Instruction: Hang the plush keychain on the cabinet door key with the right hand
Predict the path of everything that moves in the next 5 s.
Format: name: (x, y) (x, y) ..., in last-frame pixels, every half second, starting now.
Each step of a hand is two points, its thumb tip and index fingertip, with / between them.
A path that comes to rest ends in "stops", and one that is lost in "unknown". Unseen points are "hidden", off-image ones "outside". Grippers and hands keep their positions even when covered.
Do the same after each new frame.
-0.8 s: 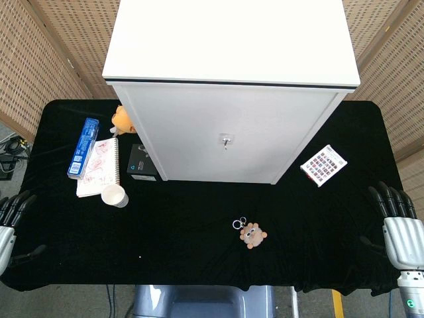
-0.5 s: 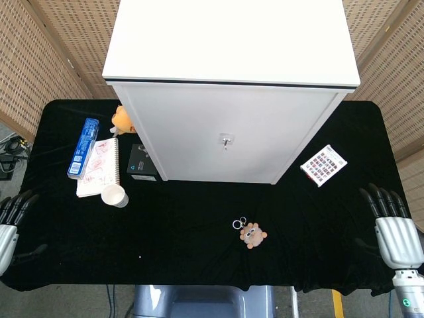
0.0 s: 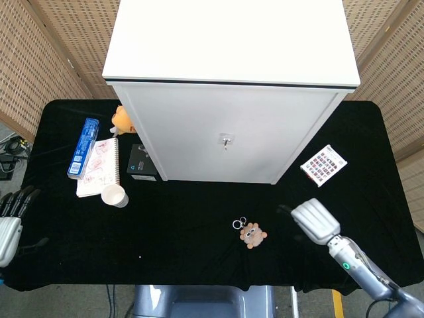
plush keychain: (251, 234) (251, 234) (251, 234) (251, 234) (251, 234) (251, 234) (251, 234) (251, 234) (245, 232) (234, 223) (232, 213)
left hand: (48, 239)/(39, 190) (51, 236)/(42, 187) (50, 236)/(41, 187) (49, 236)/(41, 187) (48, 236)/(40, 188) (49, 236)/(40, 188) (49, 236)/(40, 188) (49, 237)/(40, 188) (51, 238)/(44, 190) (53, 240)/(46, 191) (54, 241)/(48, 192)
right hand: (295, 238)/(278, 207) (251, 233)/(237, 213) (245, 230)/(234, 217) (239, 227)/(233, 221) (238, 227)/(233, 222) (238, 227)/(234, 223) (237, 227)/(234, 223) (236, 227)/(233, 223) (231, 225)/(227, 220) (224, 216)/(221, 210) (223, 203)/(220, 196)

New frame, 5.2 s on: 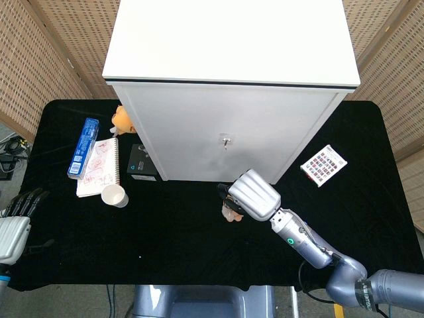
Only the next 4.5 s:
plush keychain: (233, 209) (237, 189) (235, 172) (230, 174) (226, 168) (227, 166) (225, 164) stops
right hand: (223, 197)/(220, 189) (229, 174)/(226, 167) (229, 158)/(225, 151) (219, 159)/(215, 152) (213, 156)/(209, 149) (215, 153)/(211, 146) (214, 150)/(210, 143) (225, 154)/(219, 144) (268, 171)/(261, 156) (310, 192)/(303, 174)

